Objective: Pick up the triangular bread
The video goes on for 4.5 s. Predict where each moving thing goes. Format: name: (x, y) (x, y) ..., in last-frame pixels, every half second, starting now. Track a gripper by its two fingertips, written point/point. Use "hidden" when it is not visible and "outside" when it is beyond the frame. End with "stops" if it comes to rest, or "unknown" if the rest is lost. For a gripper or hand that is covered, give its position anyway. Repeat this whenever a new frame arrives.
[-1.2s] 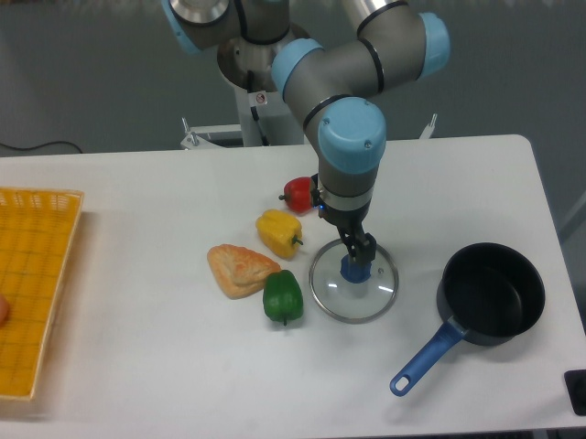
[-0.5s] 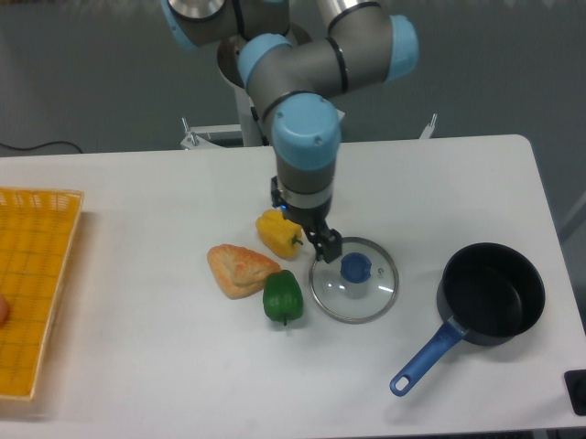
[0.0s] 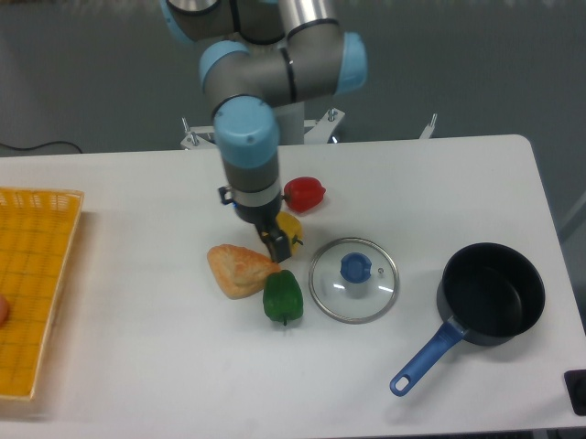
triangular bread: (241, 270) (241, 270) (241, 270) (241, 270) (241, 270) (241, 270) (242, 271) (241, 268) (245, 255) (263, 255)
gripper: (278, 256)/(253, 218) (245, 271)/(229, 231) (244, 275)/(234, 232) (248, 284)/(240, 242) (247, 284)/(240, 246) (246, 284)/(240, 246) (247, 271)/(245, 262) (244, 265)/(244, 265) (244, 248)/(244, 248) (274, 248)/(274, 248)

